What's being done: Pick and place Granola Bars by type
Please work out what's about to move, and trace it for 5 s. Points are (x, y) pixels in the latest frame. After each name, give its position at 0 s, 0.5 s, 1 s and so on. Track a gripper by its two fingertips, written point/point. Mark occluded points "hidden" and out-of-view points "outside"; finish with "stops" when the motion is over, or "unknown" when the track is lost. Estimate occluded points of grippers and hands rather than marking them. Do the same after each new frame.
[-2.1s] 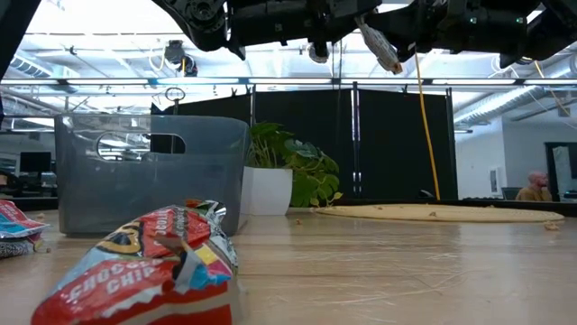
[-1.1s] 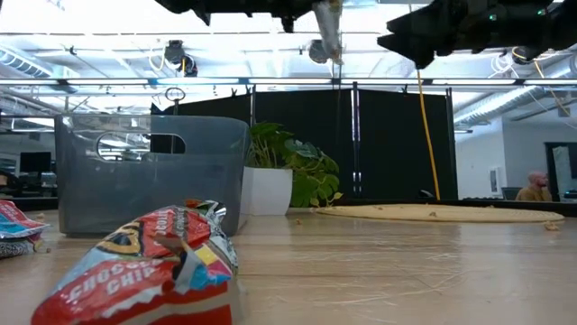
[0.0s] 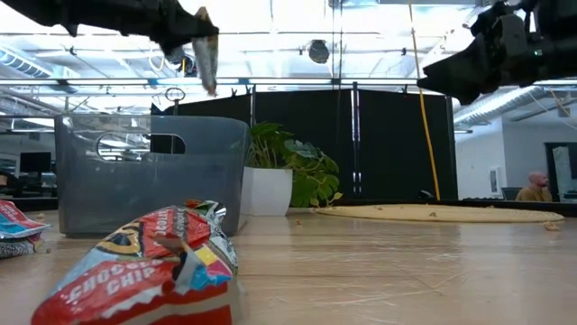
silver-wrapped granola bar: (206, 51) (200, 78) (194, 104) (188, 130) hidden (173, 155) hidden hidden hidden hidden hidden
robot's left gripper: (218, 31)/(218, 31) (204, 52)/(205, 51) (194, 82)/(195, 81) (198, 117)/(199, 116) (200, 134)/(201, 133) (189, 144)/(190, 144) (192, 143)/(194, 142) (190, 141)/(200, 137) (192, 136)/(205, 130) (211, 148)/(218, 145) (202, 175)/(203, 175)
robot's right gripper: (424, 68)/(420, 78) (431, 78)/(426, 87) stops

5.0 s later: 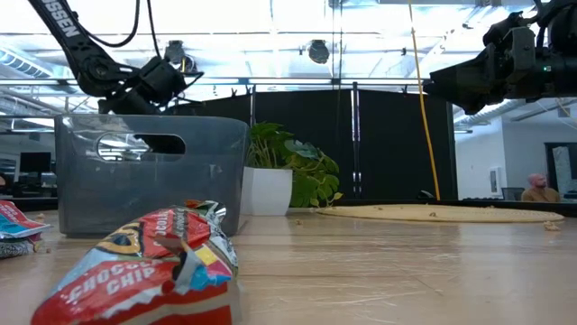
robot's left gripper: (202, 175)/(203, 175) (192, 190)/(193, 190) (217, 138)/(217, 138) (199, 44)/(199, 44) (115, 60)/(115, 60) outside outside outside outside outside outside

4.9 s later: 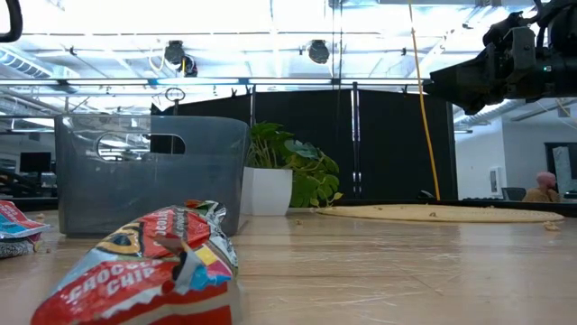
blue and red granola bar: hidden hidden hidden hidden hidden (20, 185) (70, 136) (131, 74) (177, 26) (193, 62) hidden
robot's left gripper: outside outside outside outside outside (1, 180)/(1, 180) (74, 137)/(74, 137) (138, 63)/(138, 62) (193, 17)/(193, 17) (201, 50)/(201, 50) (195, 113)/(195, 113)

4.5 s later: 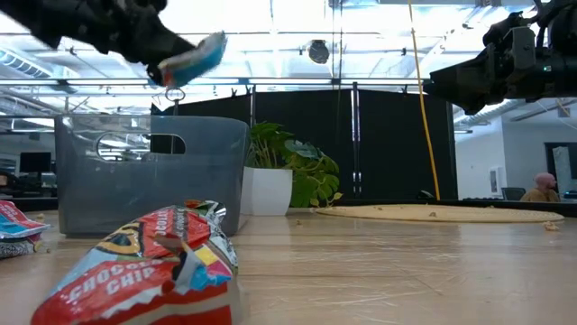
blue and red granola bar: (193, 62) hidden hidden hidden hidden hidden (162, 210) (162, 210) (162, 210) (164, 210) (182, 210)
translucent grey plastic bin: (151, 174) (151, 174) (151, 174) (148, 174) (146, 174) (146, 174) (146, 174) (146, 174) (146, 174) (149, 174) (187, 175)
robot's left gripper: (201, 50)/(201, 50) (195, 113)/(195, 113) (192, 160)/(192, 160) (187, 175)/(187, 175) (185, 175)/(185, 175) (191, 174)/(190, 173) (187, 143)/(177, 130) (129, 10)/outside outside outside outside

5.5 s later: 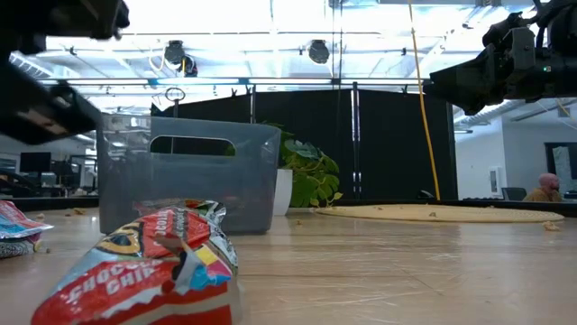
blue and red granola bar: (14, 230) hidden hidden hidden hidden hidden hidden hidden hidden hidden (29, 192)

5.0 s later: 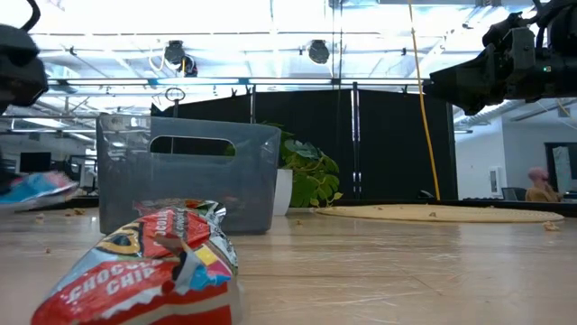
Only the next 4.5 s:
blue and red granola bar: (29, 192) (87, 63) (196, 18) (217, 68) (204, 140) (196, 165) (191, 176) (192, 195) (192, 195) (185, 200)
robot's left gripper: outside (107, 48)/(107, 48) outside (221, 40)/(221, 40) (212, 111)/(212, 111) (203, 154)/(203, 154) (203, 150)/(205, 145) (207, 131)/(207, 117) (215, 63)/(206, 49) (217, 128)/(189, 119)

